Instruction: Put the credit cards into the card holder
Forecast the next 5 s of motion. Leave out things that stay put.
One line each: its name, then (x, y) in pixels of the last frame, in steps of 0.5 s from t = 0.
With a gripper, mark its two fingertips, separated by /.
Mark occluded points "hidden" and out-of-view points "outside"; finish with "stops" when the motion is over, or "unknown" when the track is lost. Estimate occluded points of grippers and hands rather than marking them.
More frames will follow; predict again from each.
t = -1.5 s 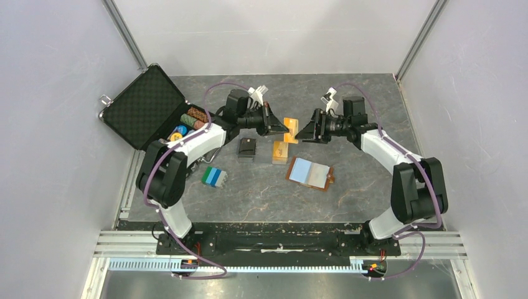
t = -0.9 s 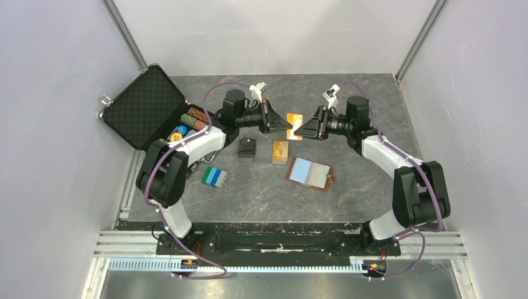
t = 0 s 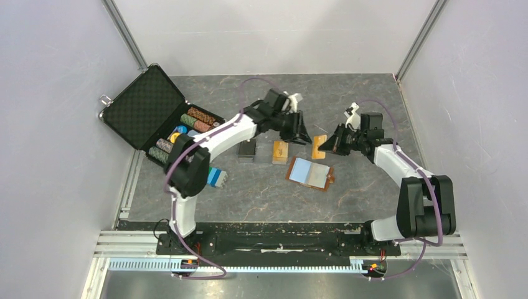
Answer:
orange credit card: (319, 147) (318, 153) (317, 159) (315, 167) (313, 174) (310, 170) (309, 166) (310, 165) (308, 168) stops
clear stand with orange cards: (280, 152) (271, 149) (262, 145) stops
clear stand with black cards: (247, 149) (238, 146) (230, 143) hidden hidden hidden hidden hidden hidden hidden hidden
robot's left gripper: (306, 144)/(311, 143) (293, 165)/(296, 165) (275, 156)/(279, 157) (282, 169)/(286, 169) (286, 175)/(287, 175) stops
robot's right gripper: (319, 148)/(319, 148) (325, 157)/(325, 157) (319, 160)/(319, 160) (316, 172)/(316, 172) (314, 176)/(314, 176) (308, 171)/(308, 171) (308, 167)/(308, 167) (310, 165)/(310, 165) (307, 169)/(307, 169) stops

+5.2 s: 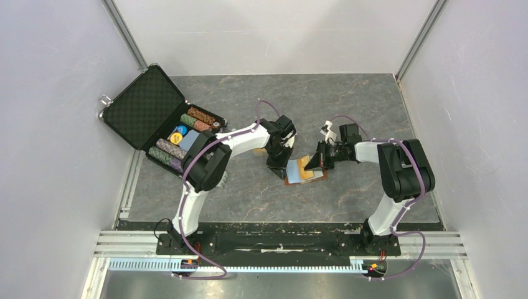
orange credit card: (305, 168) (304, 168) (303, 169) (303, 169) (305, 170) (304, 170) (304, 169) (307, 167) (310, 160) (306, 143) (302, 127)
robot's left gripper: (284, 178)/(284, 178) (284, 179)/(284, 179) (284, 179)/(284, 179) (284, 179)/(284, 179) (284, 179)/(284, 179) (285, 179)/(285, 179) (284, 179)/(284, 179) (284, 179)/(284, 179) (283, 174)/(286, 175) (287, 146)/(297, 145) (288, 137)/(293, 133)
robot's right gripper: (305, 169)/(305, 169) (303, 172)/(303, 172) (302, 169)/(302, 169) (301, 168)/(302, 169) (300, 165)/(308, 167) (303, 167)/(310, 169) (305, 169)/(306, 169) (309, 166)/(310, 166) (315, 159)/(315, 159) (311, 143)/(311, 143) (306, 126)/(306, 126)

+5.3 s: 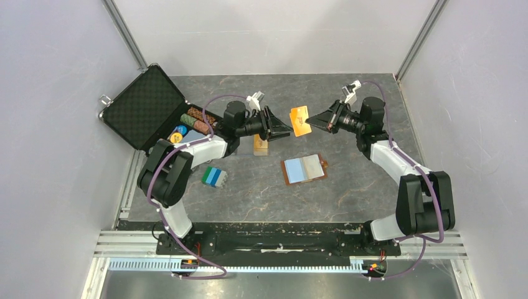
orange credit card: (300, 121) (299, 121) (297, 121) (295, 125) (296, 134) (298, 144) (301, 155) (303, 159) (304, 162) (306, 165) (307, 165)
robot's left gripper: (290, 133)/(293, 130) (291, 132)/(293, 128) (291, 128)/(293, 125) (293, 125)/(293, 125) (277, 132)/(277, 132) (265, 131)/(265, 131) (262, 135)/(262, 135) (256, 134)/(256, 134) (257, 138)/(258, 138) (251, 140)/(262, 140) (271, 149)/(278, 151)
robot's right gripper: (306, 121)/(306, 121) (305, 121)/(305, 121) (303, 122)/(303, 122) (302, 126)/(302, 126) (301, 129)/(301, 129) (304, 143)/(304, 143) (307, 156)/(307, 156) (308, 159)/(308, 159) (309, 161)/(309, 161) (311, 165)/(311, 165) (312, 164)/(312, 164)

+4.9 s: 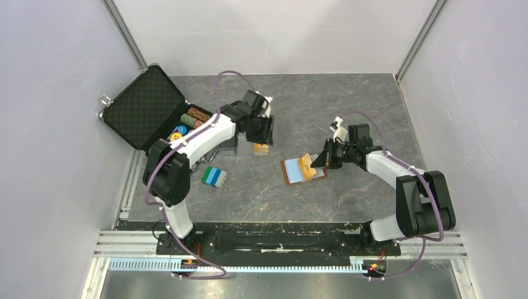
orange credit card: (307, 166) (309, 164) (308, 167) (306, 168) (304, 169) (302, 171) stops
robot's left gripper: (264, 143)/(272, 144) (282, 172)/(285, 173) (283, 177)/(285, 178) (283, 177)/(285, 178) (283, 177)/(285, 178) (284, 178)/(284, 178) (284, 178)/(285, 178) (285, 179)/(285, 179) (285, 179)/(286, 179) (287, 178)/(287, 178) (281, 168)/(290, 172)
robot's right gripper: (312, 165)/(312, 165) (314, 164)/(314, 164) (312, 166)/(312, 166) (310, 167)/(310, 167) (308, 170)/(308, 170) (307, 171)/(307, 171) (307, 170)/(307, 170) (303, 172)/(303, 172) (302, 174)/(303, 174) (301, 173)/(307, 174) (299, 171)/(308, 172)

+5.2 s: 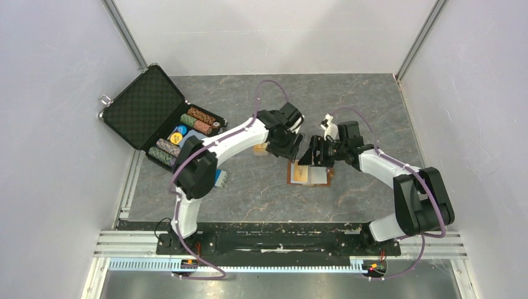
orange credit card: (261, 141) (261, 141) (261, 141) (262, 141) (262, 140) (261, 139) (261, 139) (275, 143) (292, 152) (303, 164) (300, 168)
robot's left gripper: (279, 156)/(293, 161) (255, 131)/(266, 130) (254, 144)/(261, 143) (256, 143)/(256, 143) (256, 141)/(256, 141) (263, 139)/(263, 139) (263, 141)/(263, 141) (265, 126)/(265, 126) (297, 159)/(297, 159) (301, 165)/(301, 165) (298, 169)/(298, 169)
robot's right gripper: (299, 163)/(309, 164) (296, 153)/(308, 154) (291, 151)/(302, 152) (291, 150)/(302, 151) (291, 152)/(303, 152) (291, 152)/(303, 152) (292, 152)/(304, 152) (307, 154)/(320, 156) (322, 172)/(335, 175) (323, 177)/(328, 179) (319, 179)/(323, 180)

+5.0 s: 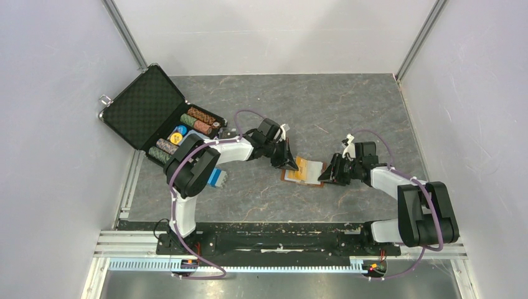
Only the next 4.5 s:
robot's left gripper: (298, 169)/(298, 169) (295, 170)/(295, 170) (294, 170)/(294, 170) (295, 165)/(295, 165) (294, 168)/(294, 168) (296, 171)/(296, 171) (297, 173)/(297, 173) (301, 173)/(301, 173) (300, 174)/(305, 175) (302, 176)/(310, 177)

